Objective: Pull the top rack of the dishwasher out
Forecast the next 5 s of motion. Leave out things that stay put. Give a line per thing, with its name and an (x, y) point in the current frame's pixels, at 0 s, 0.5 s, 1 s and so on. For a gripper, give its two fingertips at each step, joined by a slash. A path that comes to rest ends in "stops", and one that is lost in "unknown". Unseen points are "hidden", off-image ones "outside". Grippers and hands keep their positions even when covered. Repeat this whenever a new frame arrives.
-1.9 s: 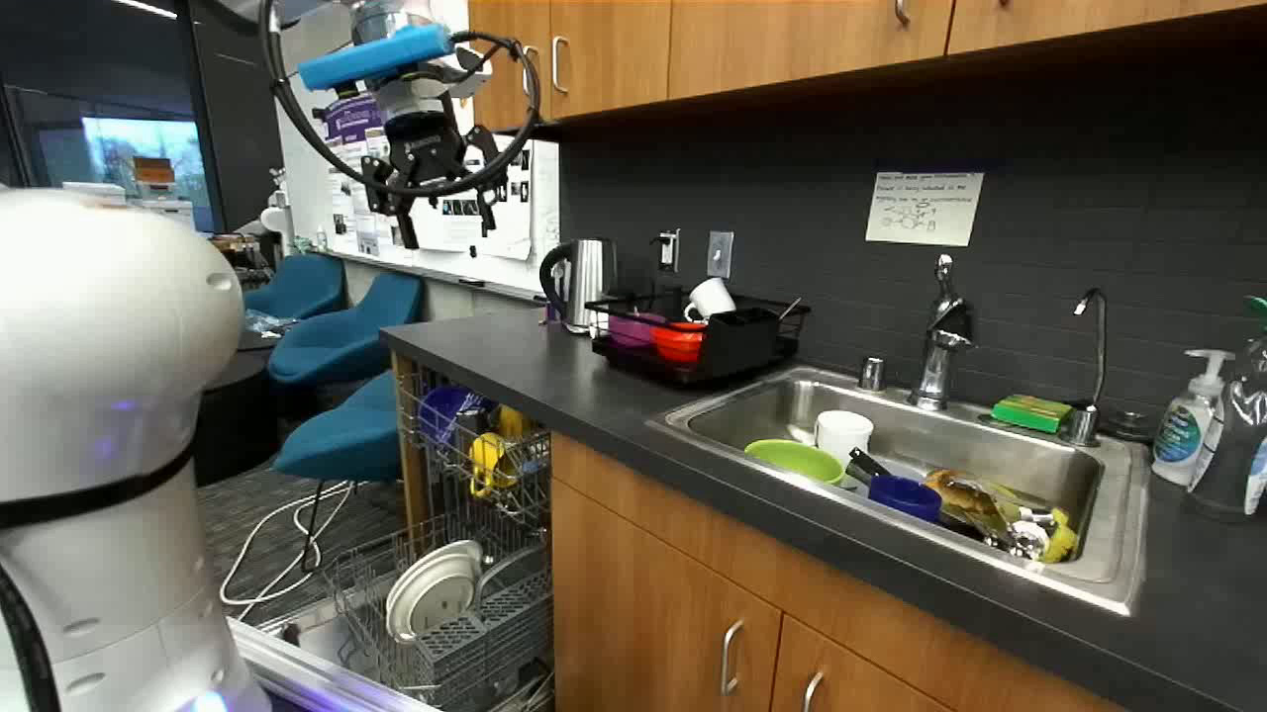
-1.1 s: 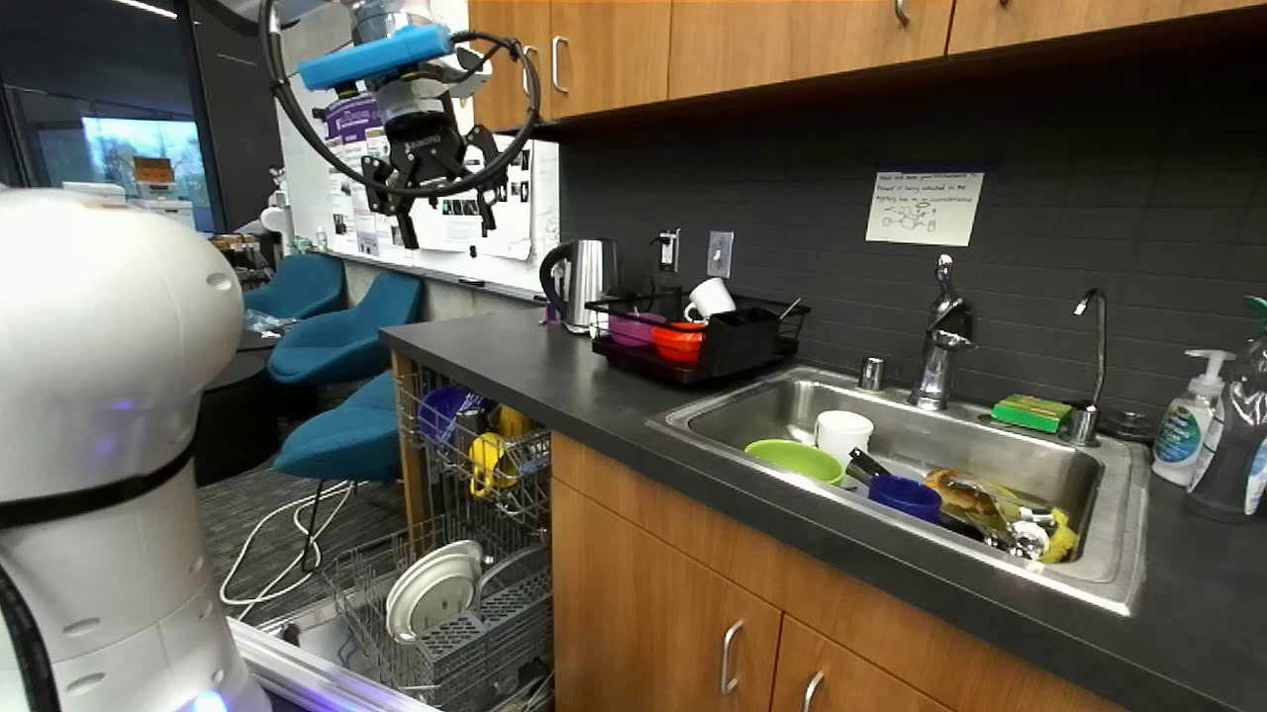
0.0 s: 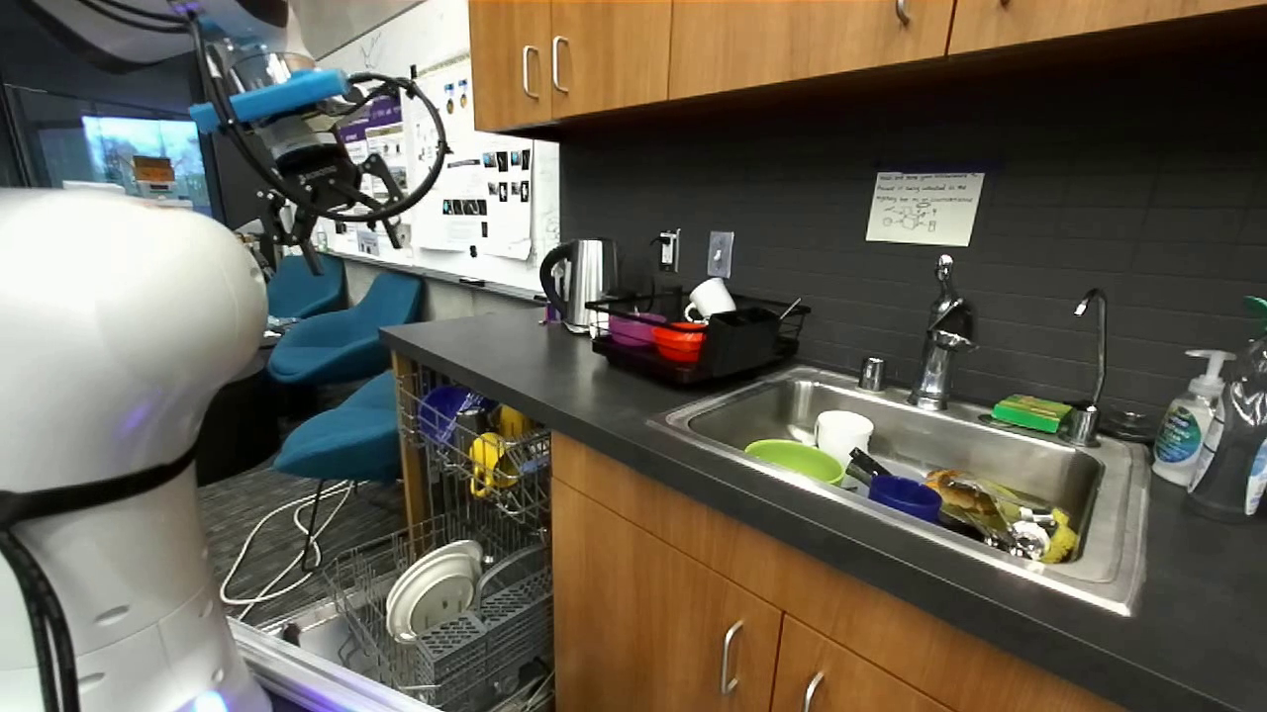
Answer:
gripper: (400, 255)/(328, 279) (322, 280)/(253, 307) (290, 312)/(226, 342) (290, 339)/(235, 377) (290, 364)/(244, 406) (292, 376)/(250, 416) (339, 376)/(302, 412) (373, 376)/(339, 409) (382, 381)/(348, 414) stops

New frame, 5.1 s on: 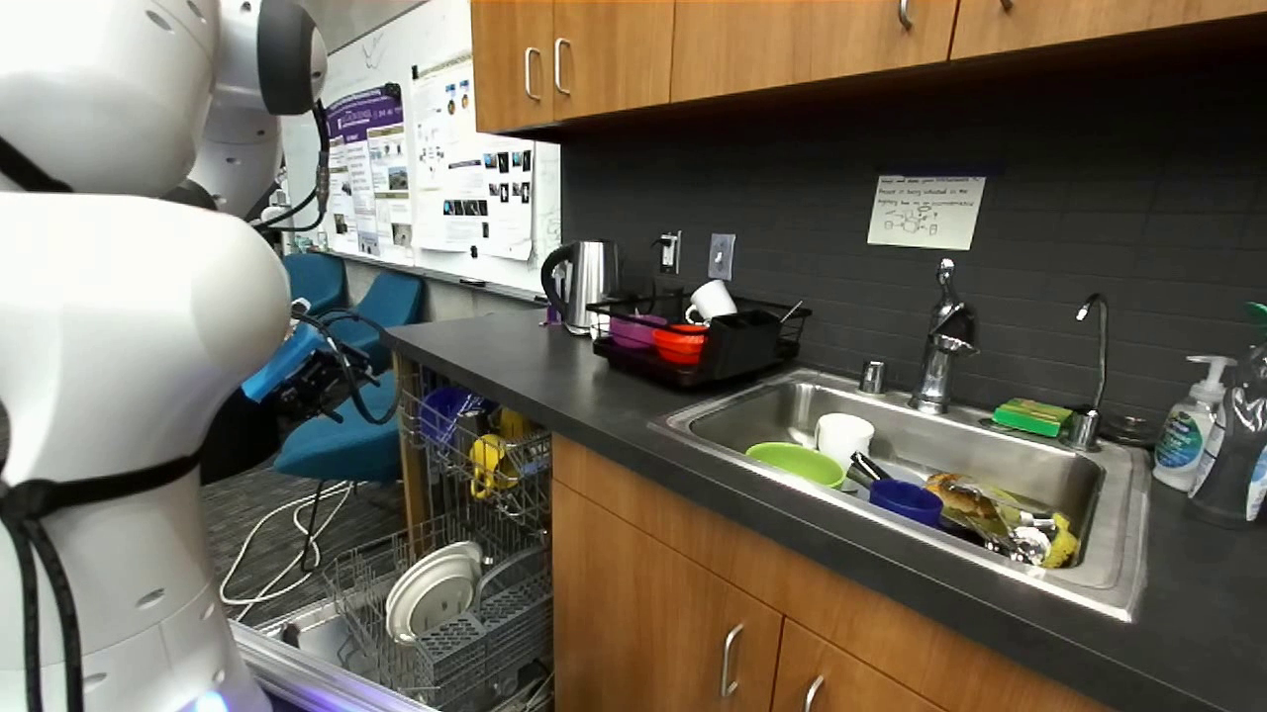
gripper: (379, 385)/(345, 418) (369, 409)/(335, 442) (377, 401)/(350, 434) (385, 403)/(364, 437) (398, 398)/(385, 434) (417, 405)/(409, 442) (433, 398)/(428, 435) (444, 399)/(439, 435) (448, 394)/(445, 428) (452, 397)/(450, 430) (463, 407)/(461, 422)

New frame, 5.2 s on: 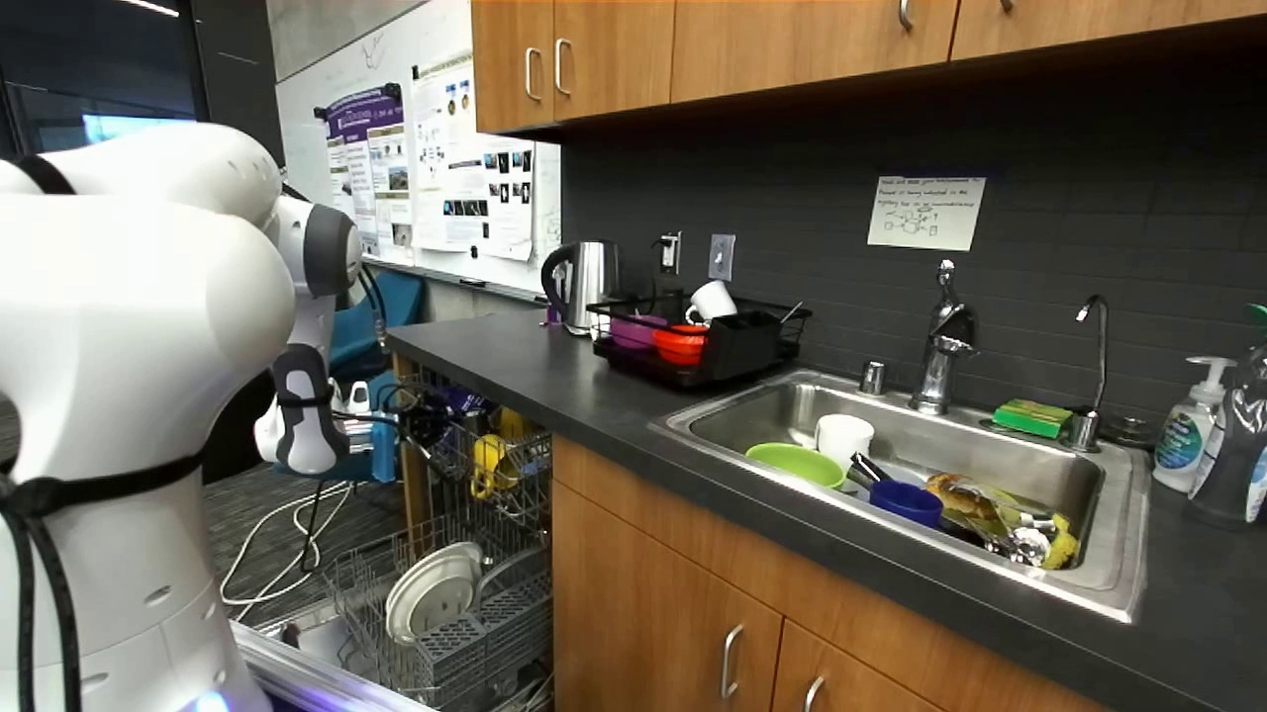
gripper: (464, 411)/(464, 418) (458, 418)/(457, 421) (442, 423)/(442, 427) (438, 425)/(438, 428) (433, 428)/(432, 432) (430, 430)/(429, 433) (429, 430)/(429, 433) (426, 429)/(425, 433) (423, 430)/(423, 434) stops

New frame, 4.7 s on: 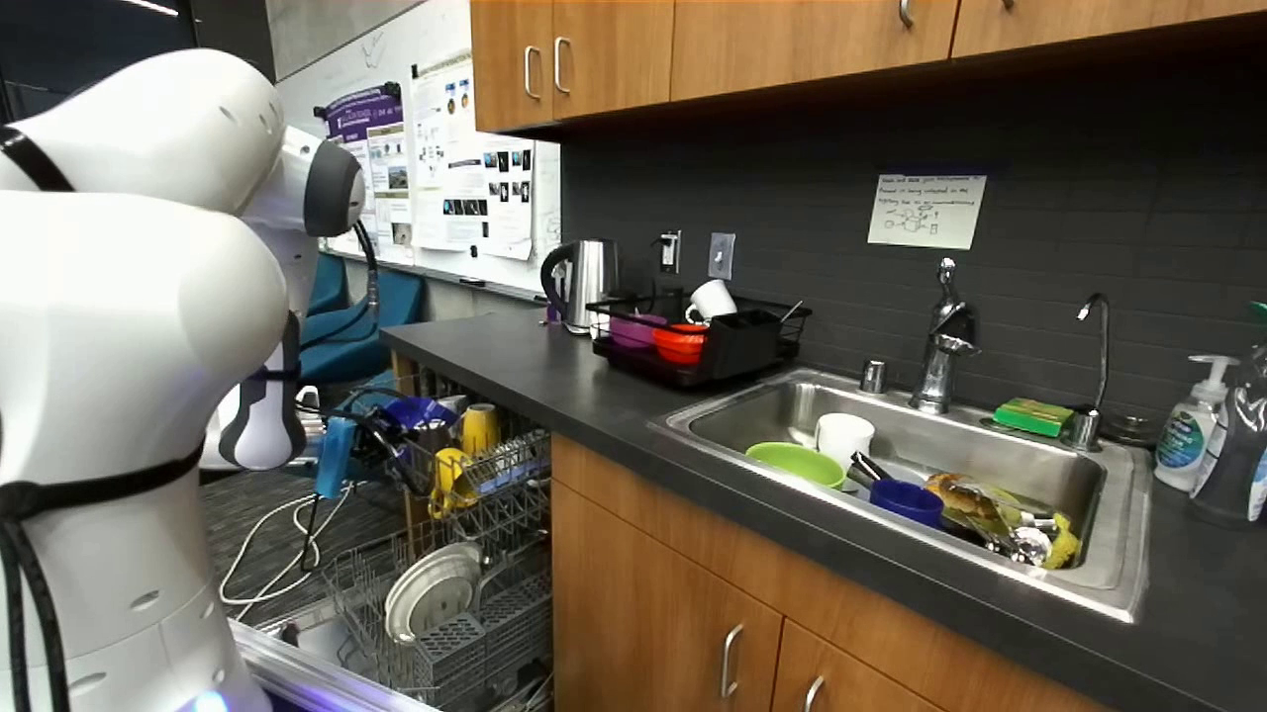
gripper: (418, 435)/(417, 438) (418, 435)/(418, 439) (417, 436)/(416, 439) (413, 437)/(412, 441) (410, 439)/(409, 442) (406, 440)/(405, 444) (403, 442)/(402, 445) (395, 444)/(394, 448) (389, 447)/(387, 450) (385, 447)/(384, 452) (347, 490)/(333, 513)

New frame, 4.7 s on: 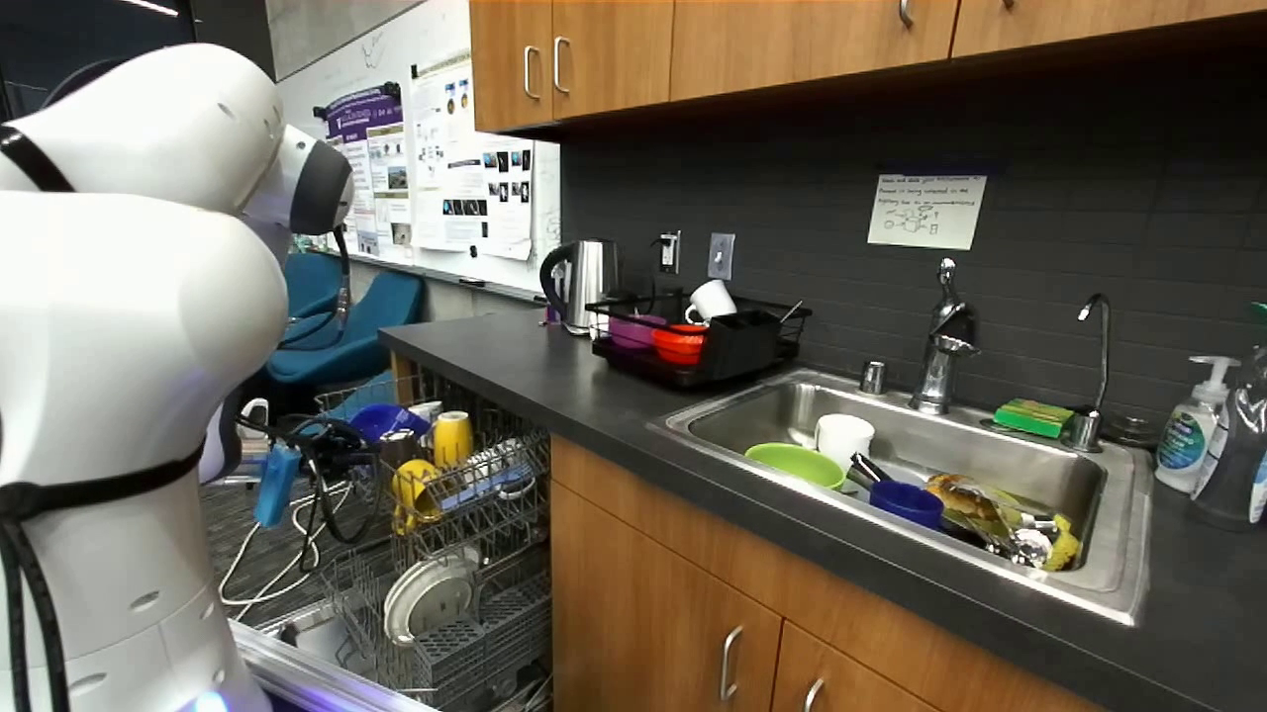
gripper: (380, 449)/(376, 458) (317, 531)/(291, 563) (284, 560)/(238, 604) (313, 509)/(279, 546) (331, 413)/(305, 448) (302, 416)/(268, 463) (265, 428)/(231, 488) (266, 365)/(257, 422) (336, 275)/(323, 330) (431, 190)/(396, 236) (499, 201)/(457, 232)

